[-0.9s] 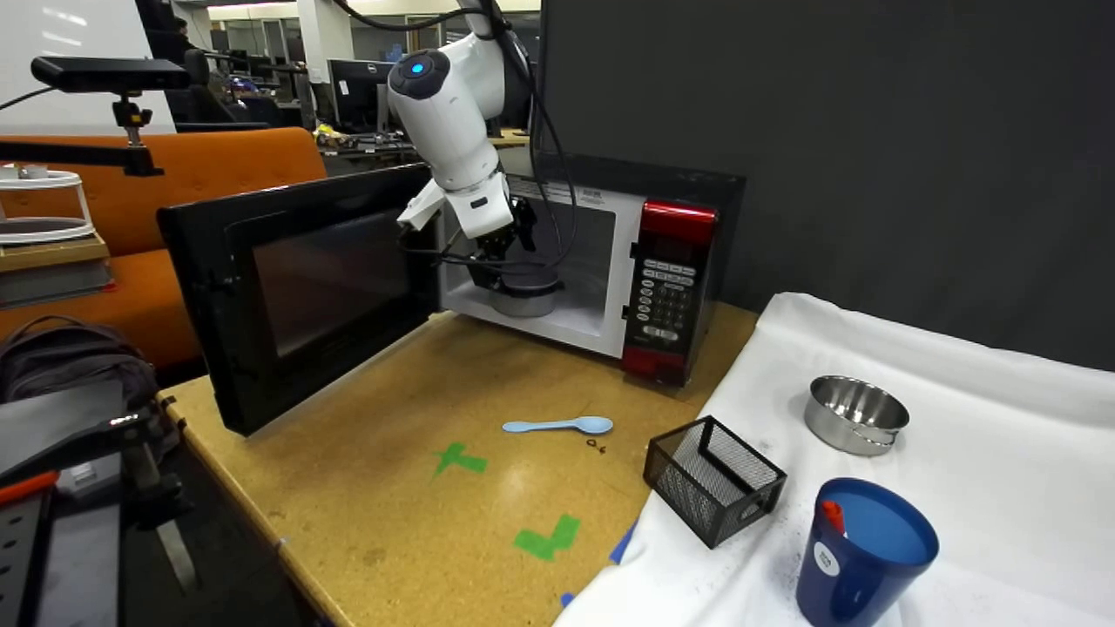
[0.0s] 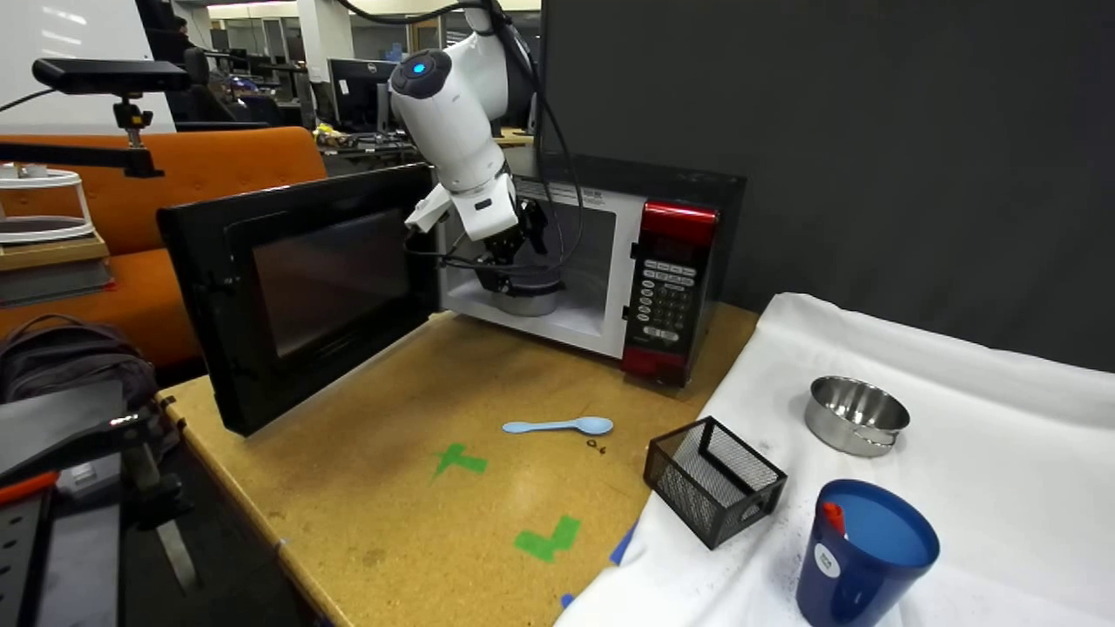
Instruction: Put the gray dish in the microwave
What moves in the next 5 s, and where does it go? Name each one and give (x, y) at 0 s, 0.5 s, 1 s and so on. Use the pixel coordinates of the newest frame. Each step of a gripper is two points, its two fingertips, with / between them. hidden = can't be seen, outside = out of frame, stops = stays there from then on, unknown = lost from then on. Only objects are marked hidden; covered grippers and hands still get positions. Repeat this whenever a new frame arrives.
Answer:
gripper: (512, 292)/(538, 254) (529, 287)/(567, 241) (376, 360)/(445, 319) (281, 455)/(384, 413) (297, 419)/(398, 387) (310, 369)/(405, 344) (311, 358)/(405, 335) (334, 342)/(422, 337) (309, 327)/(395, 326) (259, 367)/(364, 344) (261, 374)/(369, 344)

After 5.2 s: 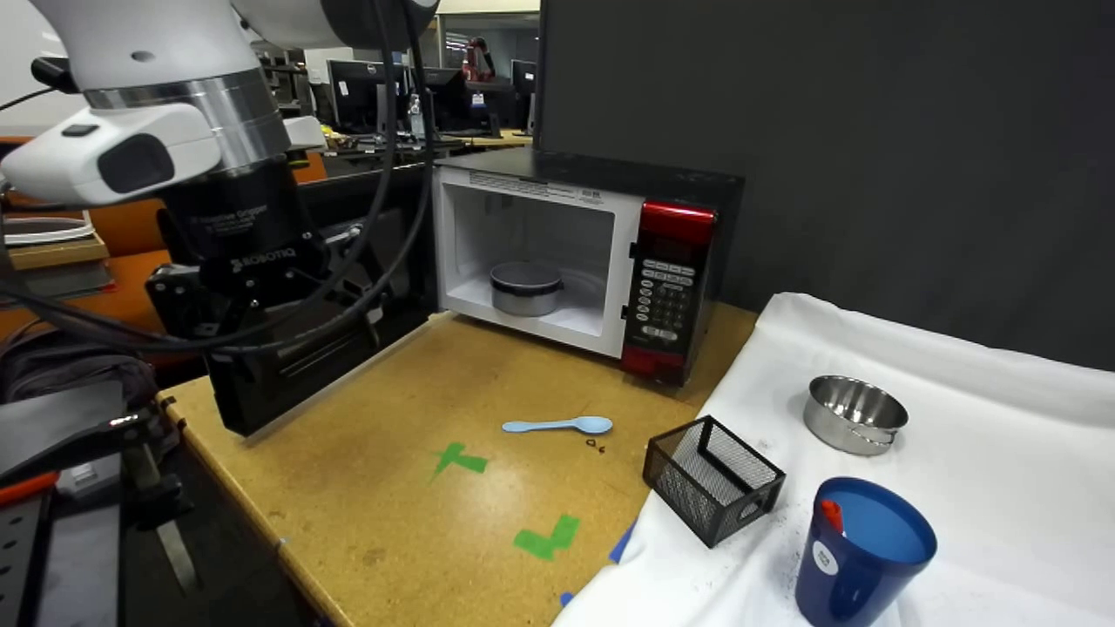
gripper: (262, 373)/(369, 343) (270, 333)/(361, 293) (254, 336)/(336, 288) (204, 375)/(300, 324) (254, 347)/(340, 296) (388, 225)/(444, 172) (384, 238)/(444, 185) (407, 196)/(453, 142) (413, 162)/(428, 117) (430, 171)/(427, 134) (440, 181)/(433, 144)

